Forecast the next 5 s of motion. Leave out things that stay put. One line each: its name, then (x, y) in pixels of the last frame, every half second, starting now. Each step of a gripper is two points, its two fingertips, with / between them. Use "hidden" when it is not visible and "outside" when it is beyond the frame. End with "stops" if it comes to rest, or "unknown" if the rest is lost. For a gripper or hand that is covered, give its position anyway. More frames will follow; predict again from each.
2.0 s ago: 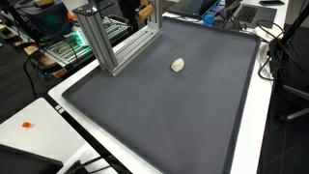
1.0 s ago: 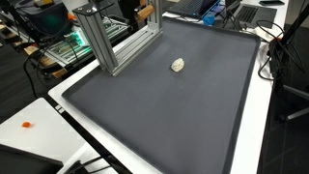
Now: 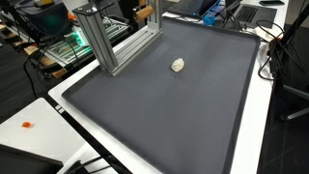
wooden dough roller: (143, 9) (142, 8) (142, 8) (142, 8) (143, 5) (150, 1) (160, 5) (171, 9) (180, 14) (180, 26) (180, 38)
gripper: outside outside outside outside outside outside outside outside outside (176, 6)/(184, 3) (178, 19)/(187, 16)

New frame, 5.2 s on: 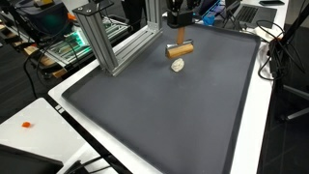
wooden dough roller: (180, 43) (180, 49) (182, 54) (181, 57) (179, 54) (176, 51) (176, 50) (175, 50) (175, 50) (176, 55) (178, 56)
gripper: (176, 23)/(187, 21) (177, 31)/(187, 29) (178, 36)/(189, 34) (177, 39)/(189, 38) (175, 36)/(186, 35) (173, 34)/(184, 33) (174, 33)/(183, 32) (177, 30)/(184, 26) (177, 32)/(180, 27) (179, 37)/(180, 32) (180, 37)/(180, 32)

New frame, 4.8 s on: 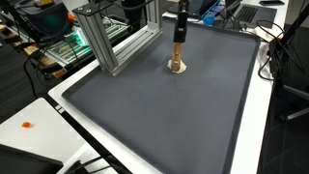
wooden dough roller: (177, 56) (180, 57) (185, 57) (189, 57) (186, 52) (181, 48) (179, 51) (178, 54) (177, 58) (177, 60) (178, 55)
gripper: (180, 37)/(180, 32) (182, 37)/(182, 32) (189, 39)/(188, 34) (189, 39)/(190, 34) (188, 35)/(193, 30) (175, 27)/(184, 24) (173, 29)/(184, 27) (173, 34)/(184, 34) (173, 38)/(185, 38) (173, 41)/(184, 41) (174, 38)/(185, 38)

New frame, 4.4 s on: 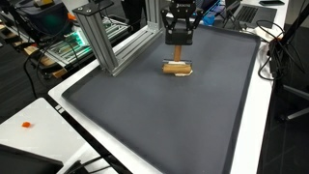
wooden dough roller: (177, 61) (178, 56) (178, 52) (179, 47) (178, 47) (180, 48) (179, 49) (178, 53) (181, 54) (185, 54) (189, 54)
gripper: (173, 41)/(184, 41) (173, 39)/(185, 39) (175, 33)/(186, 34) (176, 30)/(186, 30) (175, 30)/(185, 29) (178, 30)/(186, 27) (180, 32)/(184, 27) (181, 34)/(181, 30) (185, 35)/(183, 30) (188, 35)/(186, 30) (191, 36)/(190, 31)

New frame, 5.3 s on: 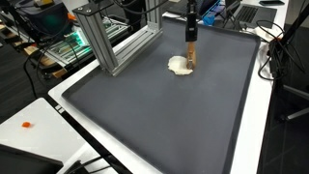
wooden dough roller: (191, 55) (189, 50) (187, 46) (182, 46) (177, 50) (177, 54) (176, 58) (175, 61) (176, 61) (177, 59) (179, 57)
gripper: (191, 36)/(191, 31) (192, 34)/(195, 29) (186, 27)/(192, 22) (178, 28)/(188, 25) (173, 32)/(184, 32) (173, 35)/(184, 36) (172, 38)/(184, 40) (171, 42)/(183, 44) (171, 43)/(183, 44) (176, 40)/(188, 39) (178, 39)/(186, 34)

